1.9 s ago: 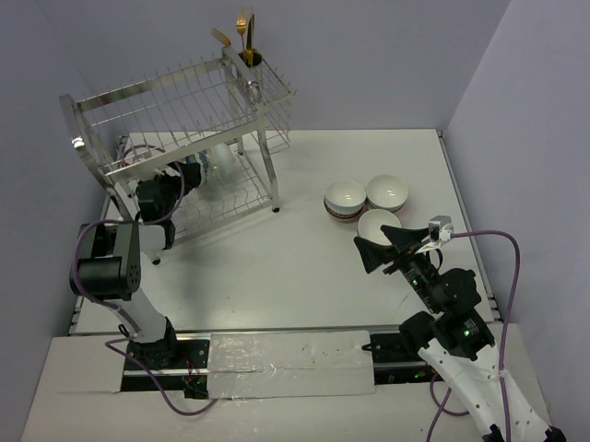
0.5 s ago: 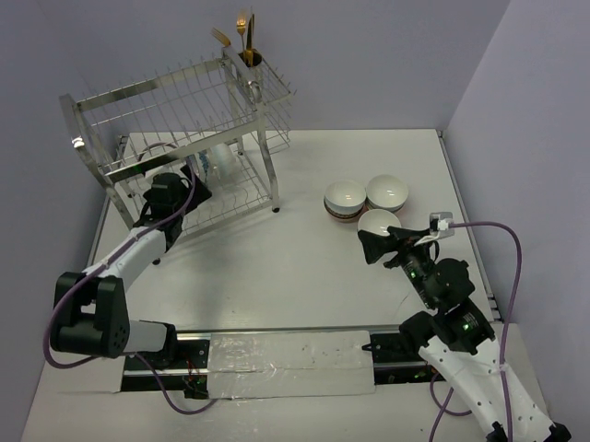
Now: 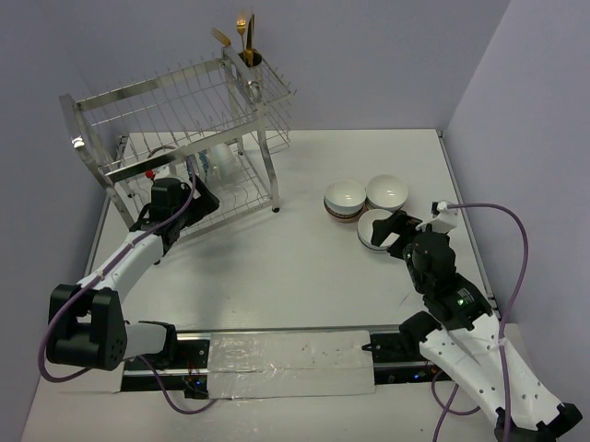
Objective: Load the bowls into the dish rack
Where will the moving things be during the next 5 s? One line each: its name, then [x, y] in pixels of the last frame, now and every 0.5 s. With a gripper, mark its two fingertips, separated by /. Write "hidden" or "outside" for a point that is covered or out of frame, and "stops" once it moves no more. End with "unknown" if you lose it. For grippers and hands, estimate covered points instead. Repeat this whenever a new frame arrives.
white bowl: [377, 227] [377, 227] [377, 227] [376, 227] [374, 226] [350, 226] [278, 244] [271, 254] stops
robot's left gripper: [192, 214]/[217, 199] [203, 225]/[227, 212] [218, 233]/[243, 224] [227, 226]/[254, 225] [224, 213]/[252, 218] [218, 207]/[247, 217] [225, 214]/[252, 228] [246, 232]/[271, 249] [251, 244]/[276, 261] [256, 256]/[279, 271] [276, 256]/[294, 269]
robot's right gripper: [374, 221]/[403, 232] [385, 225]/[412, 239] [394, 228]/[413, 240] [391, 232]/[402, 240] [397, 237]/[398, 238] [373, 223]/[373, 223] [298, 242]/[298, 241] [287, 244]/[288, 244] [283, 246]/[290, 242] [287, 235]/[315, 224] [347, 220]/[378, 225]

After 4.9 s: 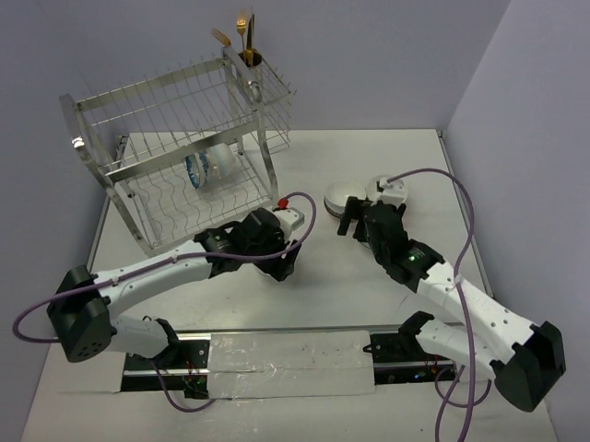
white bowl: [274, 256] [273, 257] [272, 257] [271, 256] [244, 236] [208, 211] [195, 195] [193, 196] [191, 191] [190, 180] [188, 174]
robot's left gripper: [274, 256]/[292, 269] [277, 258]/[292, 270] [283, 267]/[288, 273] [287, 271]/[287, 271] [268, 230]/[268, 230] [223, 209]/[223, 209] [201, 185]/[201, 185] [203, 189]/[203, 189] [204, 189]/[204, 189] [198, 175]/[198, 175] [197, 172]/[197, 172]
robot's right gripper: [342, 215]/[374, 220] [353, 220]/[384, 227] [353, 221]/[384, 228] [354, 222]/[385, 229] [354, 224]/[384, 230] [348, 226]/[377, 228] [344, 229]/[372, 229] [341, 232]/[368, 230] [339, 234]/[365, 231] stops

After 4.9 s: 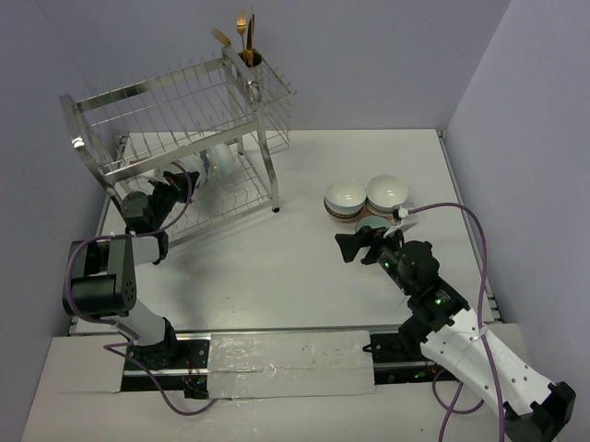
white bowl: [189, 174] [187, 175] [184, 177] [184, 174] [183, 172] [183, 173] [185, 175] [193, 181] [193, 184] [193, 189] [197, 206]
robot's left gripper: [197, 171]/[197, 171] [196, 176]/[196, 176] [196, 180]/[196, 180] [193, 175]/[193, 175] [191, 171]/[191, 171] [190, 175]/[190, 175] [195, 175]/[195, 175] [205, 183]/[205, 183] [204, 184]/[204, 184] [205, 187]/[205, 187] [212, 204]/[212, 204]

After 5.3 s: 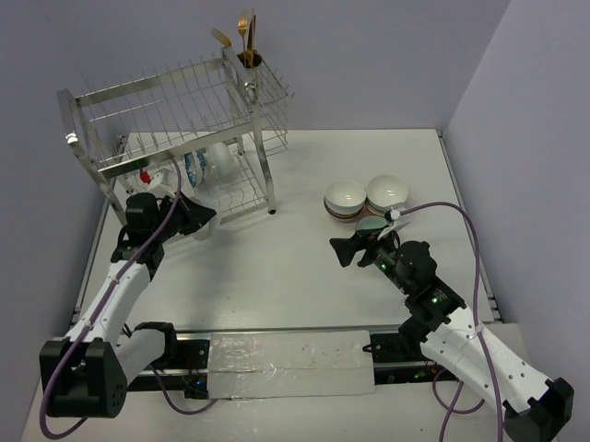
white bowl: [199, 218] [213, 241] [233, 247] [246, 246] [252, 246] stops
robot's left gripper: [214, 211]/[214, 211] [227, 237]/[227, 237] [255, 248]/[255, 248] [268, 252]/[269, 252] [272, 250]/[278, 253] [262, 236]/[279, 242] [234, 227]/[266, 234] [225, 230]/[258, 235] [251, 245]/[277, 253] [264, 252]/[284, 260] [266, 257]/[274, 260]
robot's right gripper: [331, 239]/[355, 231] [331, 239]/[355, 231] [330, 239]/[355, 232] [330, 239]/[355, 232] [331, 238]/[356, 231] [332, 238]/[357, 231] [339, 233]/[366, 229] [343, 231]/[371, 227] stops

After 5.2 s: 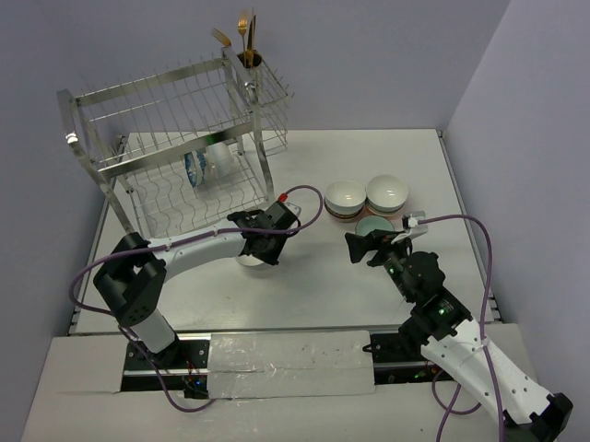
white bowl: [254, 247] [254, 248] [252, 247] [251, 246] [222, 223] [196, 201] [187, 190] [187, 193] [183, 187] [179, 177] [179, 173]
robot's left gripper: [268, 256]/[273, 259] [270, 256]/[272, 257] [271, 256]/[271, 256] [270, 252]/[271, 252] [235, 219]/[236, 219] [206, 196]/[207, 195] [194, 179]/[194, 179] [195, 185]/[196, 185] [190, 181]/[190, 181] [187, 171]/[187, 171] [183, 163]/[184, 162]
robot's right gripper: [346, 233]/[373, 230] [344, 234]/[371, 231] [344, 234]/[371, 231] [344, 235]/[371, 231] [341, 237]/[366, 230] [341, 240]/[364, 231] [342, 241]/[364, 232] [339, 243]/[361, 233] [337, 244]/[359, 234] [332, 246]/[355, 237] [328, 248]/[350, 237]

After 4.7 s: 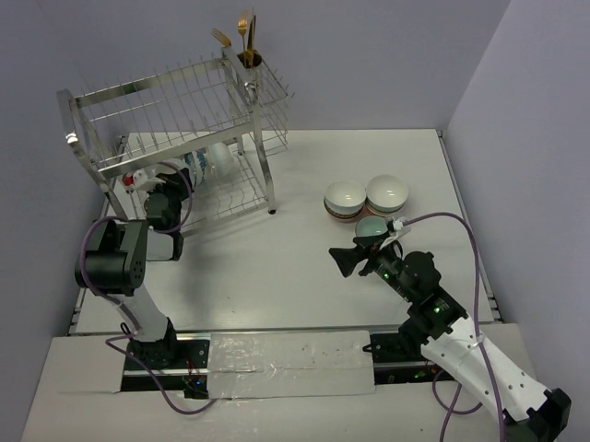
robot's left gripper: [185, 168]/[185, 168] [183, 161]/[183, 160] [179, 158]/[180, 158] [179, 157]/[180, 157] [178, 157]/[179, 157] [180, 156]/[180, 156] [180, 157]/[180, 157] [180, 158]/[180, 158] [183, 158]/[183, 157] [180, 159]/[180, 159] [179, 161]/[179, 161]
robot's right gripper: [330, 248]/[352, 238] [327, 249]/[349, 238] [324, 251]/[345, 239] [322, 252]/[342, 240] stops

